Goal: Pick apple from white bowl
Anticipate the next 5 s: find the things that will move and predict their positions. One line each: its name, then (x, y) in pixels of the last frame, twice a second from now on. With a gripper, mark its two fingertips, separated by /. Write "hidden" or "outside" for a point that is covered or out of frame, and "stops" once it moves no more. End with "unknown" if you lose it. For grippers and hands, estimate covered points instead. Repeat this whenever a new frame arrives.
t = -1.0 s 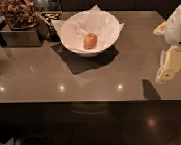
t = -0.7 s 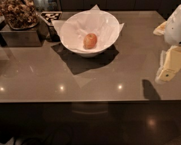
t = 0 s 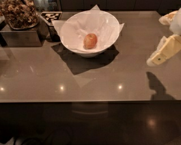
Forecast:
robot gripper: (150, 63)/(160, 20) (141, 51)/(156, 16) (136, 51)/(152, 16) (120, 45)/(132, 10) (109, 40)/(116, 5) (107, 39)/(115, 4) (101, 34)/(112, 2) (100, 30)/(109, 5) (98, 31)/(105, 5) (94, 33)/(100, 8) (90, 36)/(95, 10)

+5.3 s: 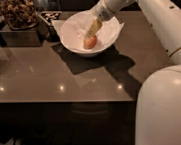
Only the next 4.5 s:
red apple: (90, 41) (90, 41) (90, 41) (90, 41) (90, 41) (90, 41) (89, 41) (90, 40) (92, 36) (94, 33)
robot gripper: (87, 37)/(92, 12) (87, 40)/(91, 16) (86, 44)/(91, 21) (87, 46)/(93, 25) (88, 47)/(92, 30) (88, 47)/(91, 33) (87, 47)/(90, 36) (88, 45)/(91, 34) (90, 42)/(93, 30) (92, 39)/(95, 27)

